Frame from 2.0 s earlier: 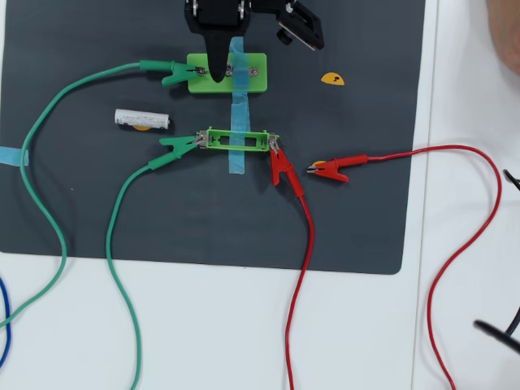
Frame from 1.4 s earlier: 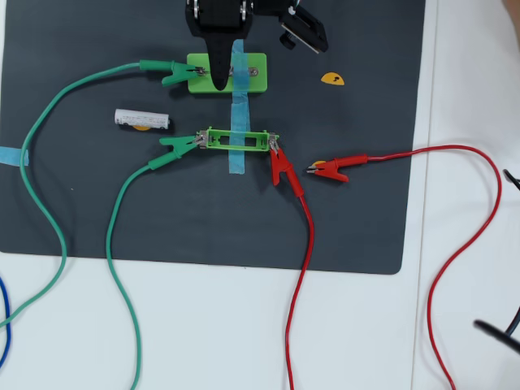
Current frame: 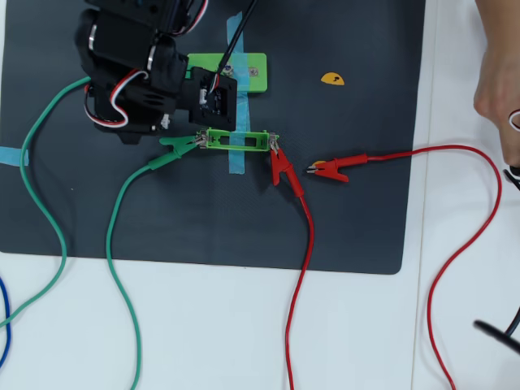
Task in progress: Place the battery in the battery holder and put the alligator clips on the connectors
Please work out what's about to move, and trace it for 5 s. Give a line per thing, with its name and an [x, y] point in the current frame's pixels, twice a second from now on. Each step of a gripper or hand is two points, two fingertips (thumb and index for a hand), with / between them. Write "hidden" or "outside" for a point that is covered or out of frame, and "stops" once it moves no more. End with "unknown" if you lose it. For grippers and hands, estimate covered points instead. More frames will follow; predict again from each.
white AA battery: [142, 119] [142, 119] hidden [128, 115] [208, 129] [248, 142] [238, 142] stops
black robot gripper: [130, 144]/[137, 114] [132, 143]/[139, 113] [132, 131]/[137, 112] [116, 129]/[123, 108] [199, 143]/[202, 122] [244, 156]/[245, 135] [232, 155]/[234, 135] [232, 154]/[234, 134] [235, 154]/[236, 135] [239, 154]/[240, 136] [244, 154]/[244, 138]
human hand: [513, 165]/[518, 154] [501, 167]/[518, 154] [491, 167]/[518, 153] outside outside outside outside outside outside outside outside

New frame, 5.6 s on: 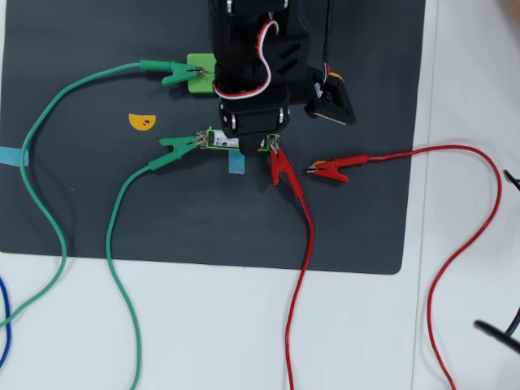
red alligator clip with wire: [336, 167] [336, 167] [336, 167] [336, 167] [336, 167] [336, 167] [336, 167] [328, 157] [307, 130] [286, 103] [274, 87]
black robot gripper: [249, 154]/[249, 141] [294, 158]/[292, 143] [338, 162]/[335, 145] [366, 175]/[362, 152] [349, 195]/[347, 162] [346, 193]/[345, 161] [345, 188]/[344, 160] [336, 169]/[336, 150] [312, 142]/[315, 124] [288, 114]/[294, 98] [273, 97]/[282, 82]

